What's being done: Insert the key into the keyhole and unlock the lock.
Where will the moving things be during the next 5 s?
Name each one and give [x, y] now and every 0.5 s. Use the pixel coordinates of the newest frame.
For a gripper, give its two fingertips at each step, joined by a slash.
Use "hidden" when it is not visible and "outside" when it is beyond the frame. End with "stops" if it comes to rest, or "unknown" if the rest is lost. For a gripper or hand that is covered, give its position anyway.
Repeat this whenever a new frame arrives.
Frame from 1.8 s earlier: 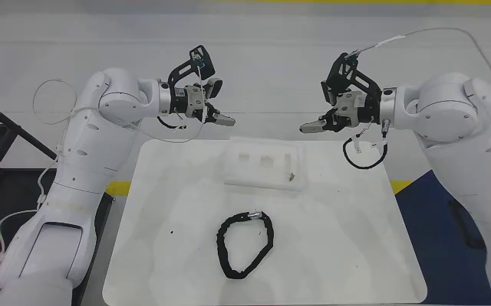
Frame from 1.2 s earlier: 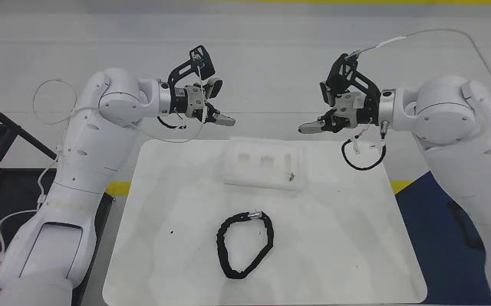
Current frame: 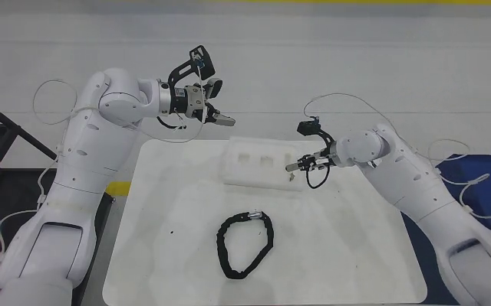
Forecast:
robot's right gripper: [285, 170]/[314, 163] [278, 164]/[307, 160] [278, 162]/[306, 160] [272, 170]/[302, 166] [269, 178]/[302, 172] [278, 177]/[298, 174] [282, 178]/[297, 176] [288, 178]/[292, 178] [290, 175]/[291, 175] [291, 168]/[291, 168] [280, 170]/[281, 169]

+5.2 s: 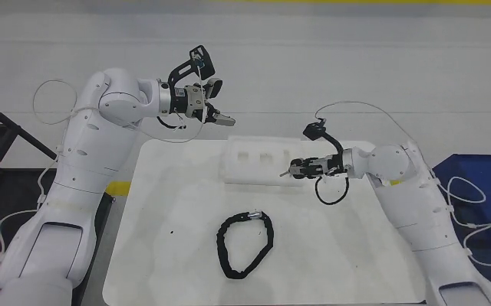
small metal key: [288, 173] [312, 163] [322, 159] stops
robot's left gripper: [220, 86]/[235, 125] [220, 86]/[235, 125] [220, 86]/[235, 125] [227, 107]/[240, 144] [240, 153]/[246, 189] [250, 180]/[250, 217] [251, 184]/[249, 222] [251, 183]/[253, 222] [248, 194]/[247, 235] [251, 196]/[251, 237] [253, 202]/[254, 231]
robot's right gripper: [288, 171]/[288, 171] [322, 158]/[322, 158] [326, 158]/[326, 159] stops

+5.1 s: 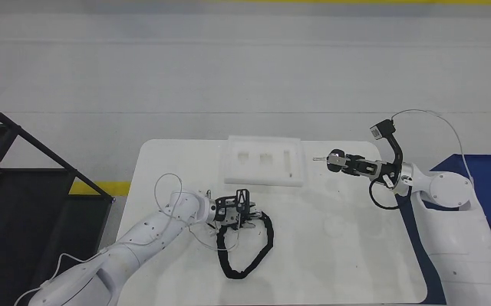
small metal key: [322, 159] [322, 159] [322, 159] [311, 176] [309, 182] [306, 184] [306, 183] [304, 182] [303, 182] [301, 180] [299, 177]
black sleeved chain lock: [245, 244] [245, 243] [247, 239] [259, 223] [266, 206] [269, 205] [270, 200] [274, 199] [278, 197] [277, 194] [276, 193]
robot's left gripper: [253, 203]/[255, 229] [254, 212]/[254, 214] [261, 207]/[261, 208] [270, 198]/[270, 200] [277, 189]/[277, 191] [279, 184]/[279, 186] [282, 181]/[282, 183] [286, 181]/[286, 183] [288, 181]/[288, 183] [286, 176]/[286, 178] [286, 176]/[286, 178]
robot's right gripper: [326, 158]/[326, 159] [326, 158]/[326, 159] [326, 158]/[326, 159] [313, 176]/[313, 176] [314, 181]/[314, 181] [309, 182]/[309, 182] [309, 182]/[309, 182] [306, 179]/[307, 178] [302, 182]/[302, 182] [301, 180]/[302, 179] [300, 177]/[300, 176]

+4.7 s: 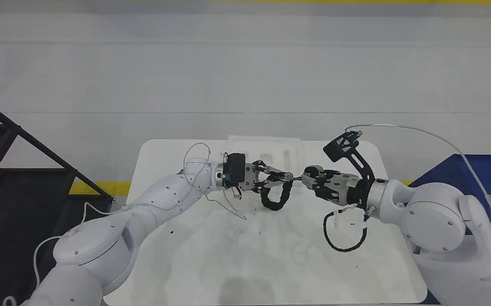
small metal key: [300, 178] [298, 177] [297, 177] [296, 177] [295, 177] [292, 177] [292, 177] [292, 177] [298, 173] [294, 170] [293, 181]
black sleeved chain lock: [276, 193] [276, 193] [276, 193] [276, 193] [276, 193] [275, 192] [275, 192] [276, 193] [278, 190] [276, 197] [272, 203]
robot's right gripper: [300, 178]/[301, 178] [299, 176]/[300, 176] [298, 176]/[298, 176] [297, 176]/[297, 176] [296, 176]/[296, 176] [292, 178]/[292, 178] [292, 178]/[293, 177] [290, 178]/[291, 177] [288, 203]/[309, 168] [301, 213]/[314, 169] [302, 210]/[311, 169]

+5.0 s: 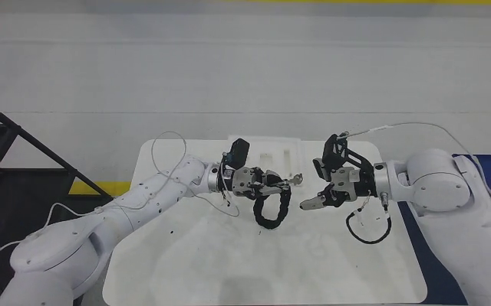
small metal key: [293, 181] [295, 184] [296, 186] [297, 187] [297, 188] [294, 189] [291, 190] [286, 195] [280, 204] [273, 212] [271, 215]
black sleeved chain lock: [272, 203] [271, 208] [271, 209] [272, 210] [274, 212] [277, 215] [280, 218] [278, 220] [273, 221] [269, 222] [267, 222]
robot's left gripper: [283, 185]/[283, 186] [283, 189]/[283, 191] [284, 191]/[284, 192] [285, 192]/[285, 193] [285, 193]/[285, 194] [286, 194]/[285, 195] [285, 194]/[284, 196] [272, 189]/[271, 190] [259, 200]/[259, 202] [267, 173]/[268, 209] [261, 121]/[262, 167]
robot's right gripper: [302, 210]/[311, 169] [307, 208]/[311, 156] [299, 206]/[297, 160] [302, 198]/[300, 172] [297, 191]/[296, 185] [292, 186]/[292, 186] [286, 188]/[286, 187] [284, 198]/[290, 173] [296, 212]/[308, 166] [297, 205]/[305, 160] [312, 167]/[321, 122]

